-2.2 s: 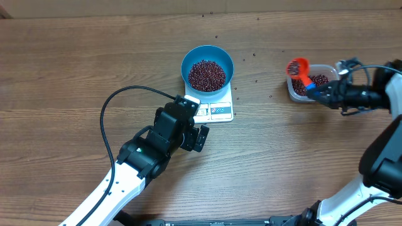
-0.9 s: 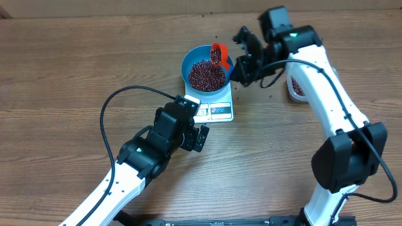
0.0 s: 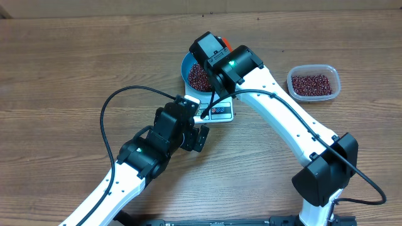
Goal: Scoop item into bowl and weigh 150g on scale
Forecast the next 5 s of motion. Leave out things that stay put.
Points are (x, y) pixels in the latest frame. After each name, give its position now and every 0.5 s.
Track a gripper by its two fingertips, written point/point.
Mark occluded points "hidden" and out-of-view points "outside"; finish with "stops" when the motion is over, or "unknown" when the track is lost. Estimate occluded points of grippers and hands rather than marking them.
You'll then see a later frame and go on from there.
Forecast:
red scoop with blue handle: (224, 48) (237, 51) (318, 47) (331, 77) (318, 83) (309, 83) (309, 84) (317, 80) (304, 72) (269, 66) (234, 59)
robot's right gripper: (235, 77)/(235, 77) (251, 69)/(251, 69) (329, 72)/(329, 72) (329, 99)/(329, 99) (319, 104)/(319, 104) (304, 105)/(304, 105) (308, 102)/(308, 102) (322, 101)/(322, 101) (313, 96)/(313, 96) (274, 85)/(274, 85) (246, 81)/(246, 81)

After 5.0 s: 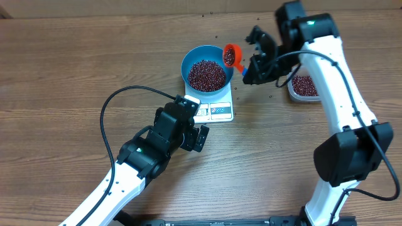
red scoop with blue handle: (234, 59) hidden hidden hidden (310, 38) (296, 33) (249, 44) (218, 63) (218, 63) (218, 64) (215, 69)
robot's right gripper: (246, 81)/(246, 81) (239, 85)/(239, 85) (238, 80)/(238, 80) (241, 77)/(241, 77) (295, 65)/(295, 65) (313, 66)/(313, 66) (252, 67)/(252, 67) (235, 85)/(235, 85) (234, 81)/(234, 81) (235, 85)/(235, 85) (232, 88)/(232, 88)

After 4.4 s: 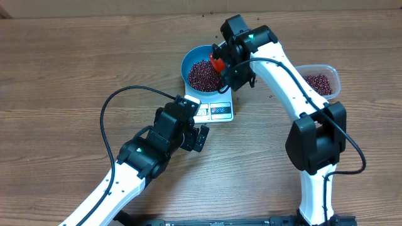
red scoop with blue handle: (219, 63) (215, 68) (212, 73) (209, 77) (213, 78) (222, 72) (250, 54) (292, 43) (325, 56) (339, 68) hidden
robot's right gripper: (235, 83)/(235, 83) (233, 88)/(233, 88) (228, 90)/(228, 90) (226, 96)/(226, 96) (228, 97)/(228, 97) (241, 91)/(241, 91) (259, 79)/(259, 79) (309, 64)/(309, 64) (328, 90)/(328, 90) (327, 94)/(327, 94) (327, 94)/(327, 94)

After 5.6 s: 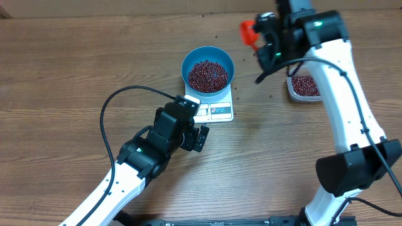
red scoop with blue handle: (251, 36) (224, 50) (218, 63) (214, 73) (214, 79) (214, 81) (214, 83) (215, 77) (229, 71) (260, 67) (291, 63)
robot's right gripper: (260, 64)/(260, 64) (245, 71)/(245, 71) (240, 78)/(240, 78) (238, 87)/(238, 87) (238, 91)/(238, 91) (240, 97)/(240, 97) (239, 96)/(239, 96) (241, 90)/(241, 90) (254, 87)/(254, 87) (268, 80)/(268, 80) (311, 71)/(311, 71)

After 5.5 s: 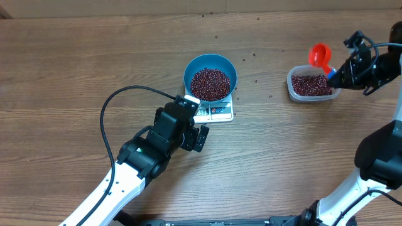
red scoop with blue handle: (322, 59) (319, 57) (316, 54) (313, 52) (274, 96) (246, 110) (223, 116) (220, 110) (220, 105) (219, 104) (233, 117)
robot's right gripper: (329, 85)/(329, 85) (335, 98)/(335, 99) (338, 98)/(338, 98) (316, 85)/(316, 85) (282, 122)/(282, 122) (258, 139)/(258, 139) (238, 139)/(238, 139) (236, 132)/(236, 132) (235, 128)/(235, 128) (234, 126)/(234, 126) (249, 138)/(249, 138)

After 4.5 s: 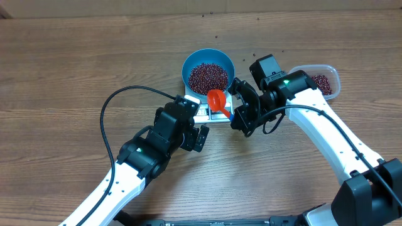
red scoop with blue handle: (219, 104) (233, 117) (275, 87) (316, 56) (321, 68) (317, 90) stops
robot's right gripper: (234, 126)/(234, 126) (249, 138)/(249, 138) (289, 114)/(289, 114) (316, 87)/(316, 87) (311, 87)/(311, 87) (302, 90)/(319, 102) (310, 81)/(333, 97) (324, 89)/(353, 106) (325, 91)/(368, 87) (296, 107)/(335, 98) (281, 128)/(316, 119)

